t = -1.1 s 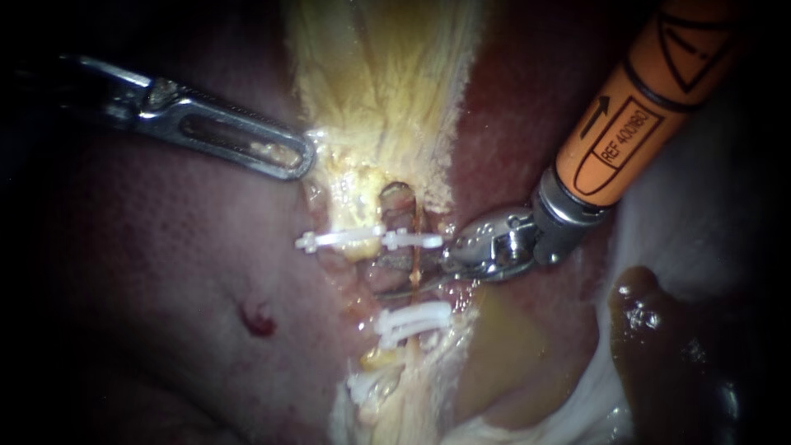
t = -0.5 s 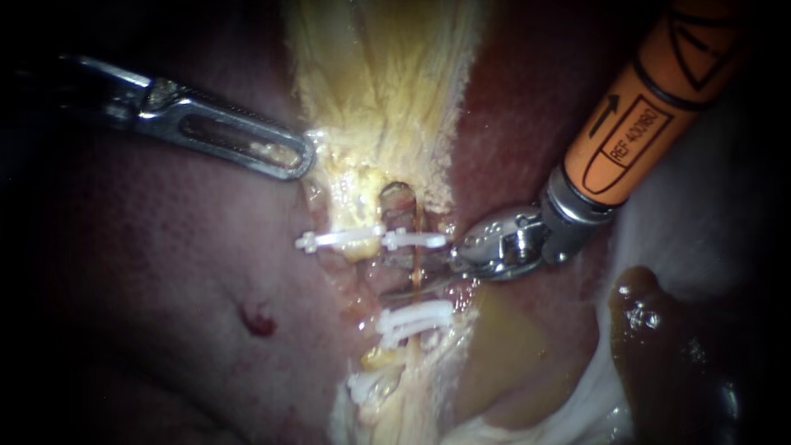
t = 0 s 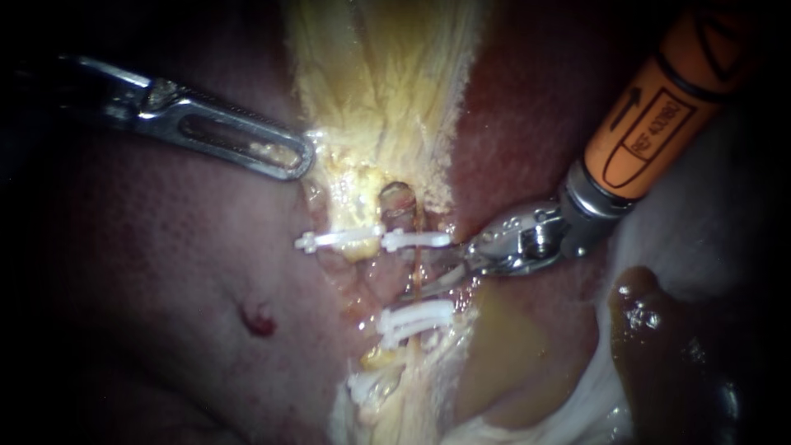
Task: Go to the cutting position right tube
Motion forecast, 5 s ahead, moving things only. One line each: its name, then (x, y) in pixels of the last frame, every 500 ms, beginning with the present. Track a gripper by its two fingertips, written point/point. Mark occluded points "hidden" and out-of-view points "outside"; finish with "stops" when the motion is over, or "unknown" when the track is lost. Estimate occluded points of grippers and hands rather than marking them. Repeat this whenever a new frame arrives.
thin tube with white clips: (417, 277) (413, 276) (413, 276) (415, 277) (417, 277) (416, 277) (411, 280) (402, 283) stops
right gripper: (407, 248)/(397, 302) (431, 246)/(421, 303) (447, 244)/(447, 303) (423, 254)/(415, 311) (385, 261)/(382, 316) (371, 263)/(368, 320) (352, 274)/(360, 332) (323, 278)/(332, 336) stops

